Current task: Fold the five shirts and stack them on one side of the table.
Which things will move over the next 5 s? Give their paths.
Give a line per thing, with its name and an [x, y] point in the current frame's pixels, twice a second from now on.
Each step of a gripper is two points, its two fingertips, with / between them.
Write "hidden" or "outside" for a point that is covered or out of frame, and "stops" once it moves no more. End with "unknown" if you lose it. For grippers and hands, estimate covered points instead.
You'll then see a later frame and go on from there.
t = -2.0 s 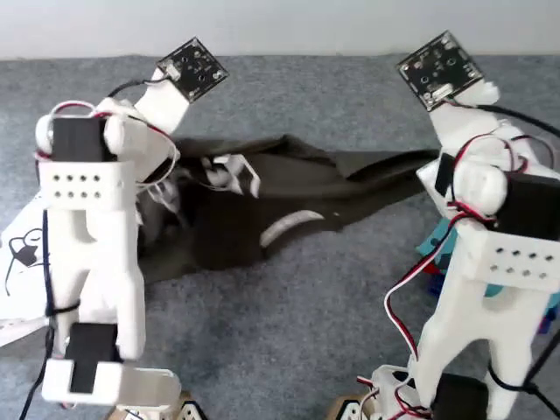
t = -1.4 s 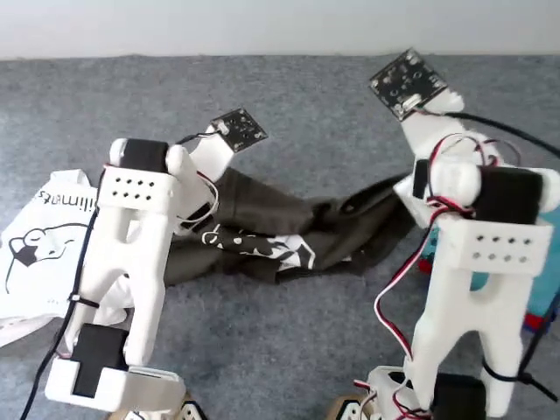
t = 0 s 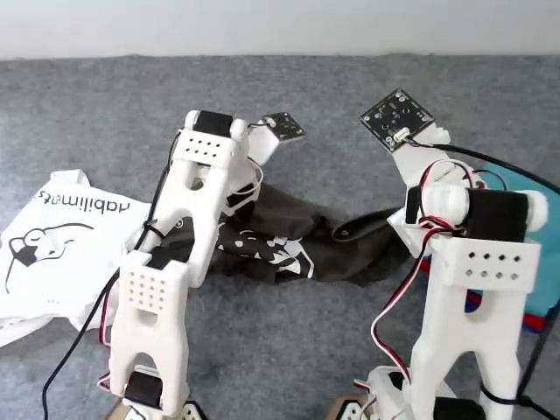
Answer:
dark olive T-shirt: [280, 238] [280, 238] [280, 238] [258, 215] [266, 200] [293, 191] [298, 222] [304, 216] [298, 205] [293, 205] [290, 242]
left gripper: [224, 223]/[248, 218] [225, 215]/[240, 213] [226, 207]/[232, 207] [182, 130]/[189, 133] [105, 101]/[113, 103] [7, 103]/[16, 102] [3, 166]/[9, 162] [34, 133]/[42, 128] [98, 117]/[105, 116] [148, 117]/[154, 118] [145, 179]/[151, 181]
right gripper: [411, 233]/[407, 226] [411, 233]/[407, 226] [411, 233]/[407, 226] [435, 207]/[428, 203] [487, 157]/[481, 155] [558, 91]/[554, 88] [558, 110]/[552, 107] [533, 62]/[525, 60] [477, 36]/[469, 34] [425, 37]/[417, 35] [397, 136]/[390, 135]

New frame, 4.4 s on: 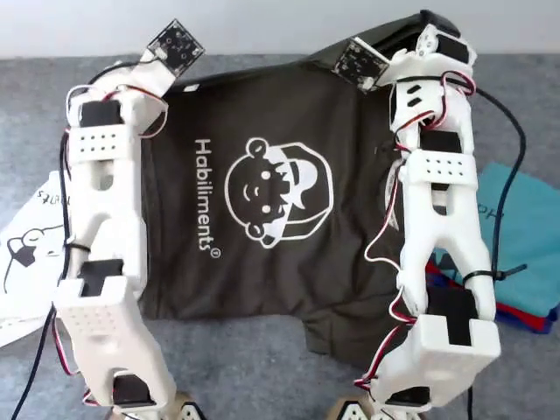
dark olive T-shirt: [293, 197] [291, 238] [287, 255] [286, 261] [284, 267] stops
white printed T-shirt: [74, 255] [74, 255] [74, 255] [74, 255] [74, 255] [74, 255] [74, 255] [71, 255] [48, 256] [35, 259] [30, 261]
left gripper: [149, 104]/[155, 106] [144, 167]/[150, 169] [146, 228]/[152, 228] [146, 254]/[152, 255] [146, 281]/[152, 281] [144, 295]/[155, 293] [116, 289]/[136, 279] [101, 287]/[109, 283] [41, 297]/[48, 293] [12, 311]/[17, 306] [25, 266]/[33, 260]
right gripper: [431, 16]/[423, 14] [397, 120]/[390, 120] [396, 199]/[391, 195] [391, 264]/[385, 259] [386, 328]/[380, 324] [388, 339]/[382, 333] [407, 304]/[396, 285] [404, 285]/[400, 264] stops

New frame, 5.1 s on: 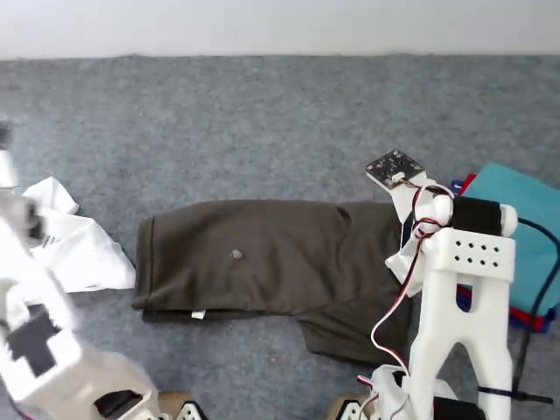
left gripper: [33, 249]/[42, 242] [42, 255]/[49, 249] [26, 267]/[34, 262] [75, 258]/[84, 255] [125, 249]/[133, 247] [161, 243]/[170, 241] [177, 240]/[189, 237] [194, 236]/[208, 234] [308, 299]/[322, 303] [341, 344]/[357, 353] [344, 344]/[352, 347]
right gripper: [403, 283]/[399, 263] [403, 276]/[400, 255] [396, 258]/[393, 239] [391, 241]/[388, 227] [387, 224]/[382, 215] [397, 220]/[392, 211] [427, 235]/[423, 222] [457, 250]/[455, 232] [491, 303]/[493, 284] [483, 311]/[486, 291] [483, 311]/[486, 291]

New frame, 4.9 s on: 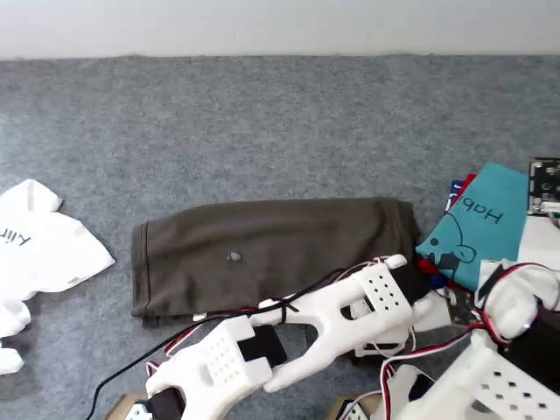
dark olive T-shirt: [283, 270] [280, 264] [276, 259] stops
left gripper: [342, 352]/[350, 355] [354, 311]/[361, 314] [357, 275]/[363, 277] [325, 252]/[333, 253] [305, 254]/[314, 253] [293, 271]/[302, 270] [282, 284]/[293, 281] [247, 245]/[262, 240] [161, 242]/[184, 235] [129, 274]/[157, 267] [143, 280]/[163, 275]

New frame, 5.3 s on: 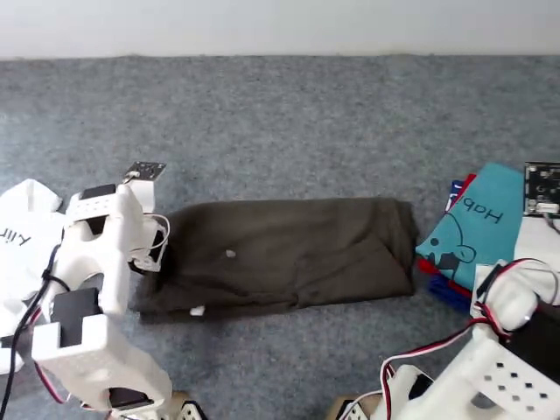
dark olive T-shirt: [275, 255] [251, 250] [264, 248] [296, 249] [308, 256] [306, 261] [306, 261] [306, 261] [306, 261] [311, 268] [317, 276]
left gripper: [151, 273]/[160, 271] [123, 252]/[131, 251] [173, 245]/[181, 245] [267, 248]/[275, 251] [304, 256]/[315, 260] [270, 239]/[291, 245] [277, 258]/[288, 255] [307, 273]/[318, 272] [278, 258]/[289, 255] [296, 259]/[306, 257] [313, 257]/[323, 255]

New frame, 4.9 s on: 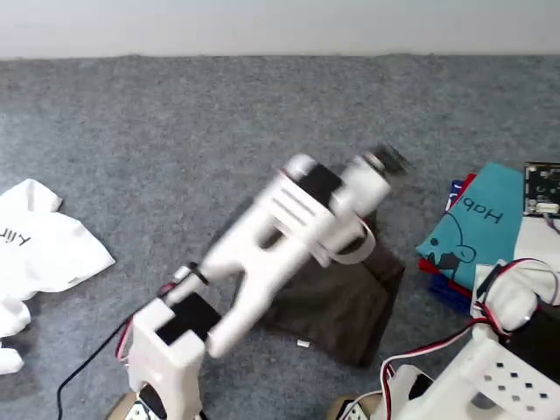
left gripper: [322, 265]/[333, 263] [276, 226]/[286, 223] [234, 204]/[243, 200] [180, 187]/[190, 183] [87, 208]/[97, 203] [75, 213]/[85, 208] [75, 213]/[85, 208] [83, 228]/[93, 223] stops
right gripper: [479, 314]/[481, 295] [473, 318]/[475, 298] [473, 318]/[475, 298] [441, 312]/[443, 293] [385, 280]/[383, 262] [379, 268]/[377, 254] [382, 236]/[378, 226] [383, 255]/[376, 245] [397, 237]/[389, 225] [395, 248]/[386, 237] [388, 267]/[379, 257]

